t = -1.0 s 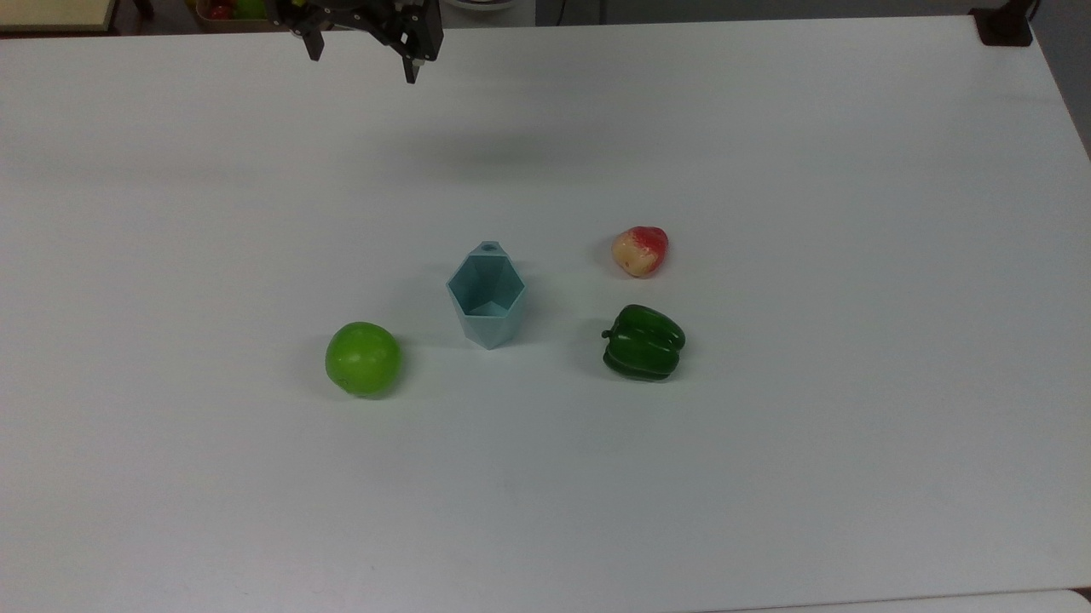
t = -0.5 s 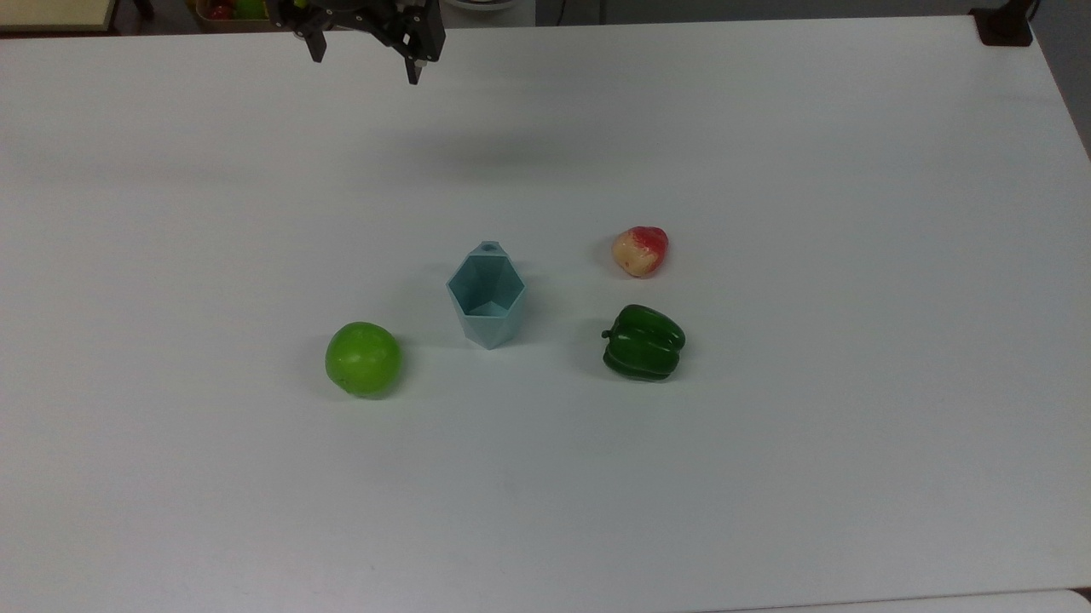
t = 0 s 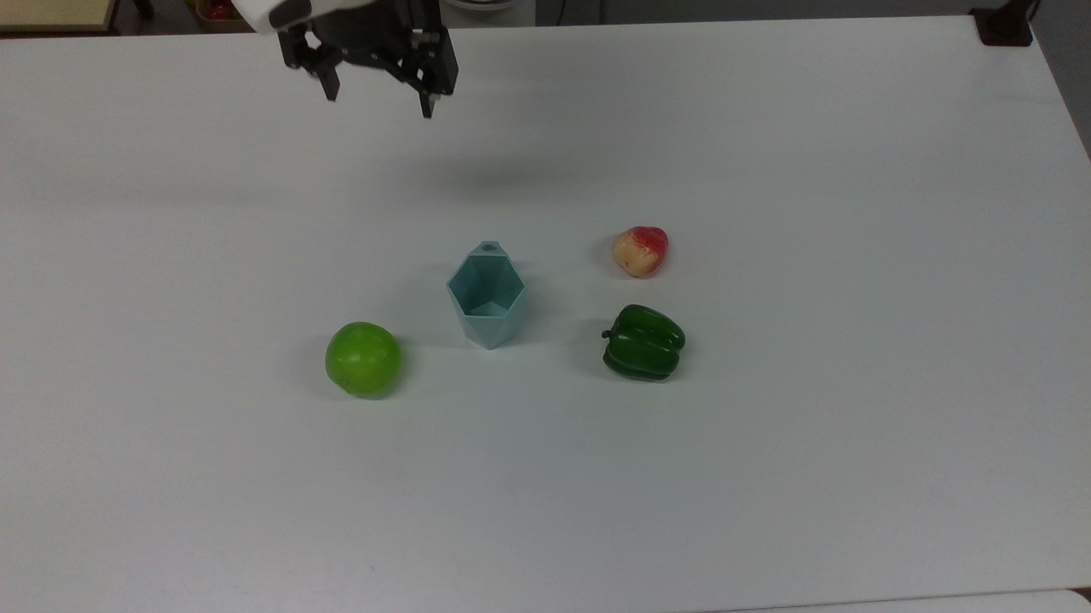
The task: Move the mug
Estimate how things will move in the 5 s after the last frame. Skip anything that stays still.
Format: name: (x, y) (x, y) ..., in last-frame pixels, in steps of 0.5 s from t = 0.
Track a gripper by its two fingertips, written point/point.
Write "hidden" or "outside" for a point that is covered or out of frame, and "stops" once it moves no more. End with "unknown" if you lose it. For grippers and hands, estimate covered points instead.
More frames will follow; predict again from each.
teal hexagonal mug: (488, 296) (488, 296) (488, 296) (488, 296) (488, 296) (488, 300) (484, 275) (481, 216) (479, 176) stops
gripper: (347, 105)/(430, 116) (398, 158)/(478, 165) (443, 206)/(514, 209) (474, 238)/(520, 239) (482, 244)/(514, 244) (490, 243)/(508, 244) (485, 226)/(503, 227) (481, 162)/(499, 163) (480, 115)/(497, 116) (473, 115)/(506, 117) (440, 110)/(512, 117)

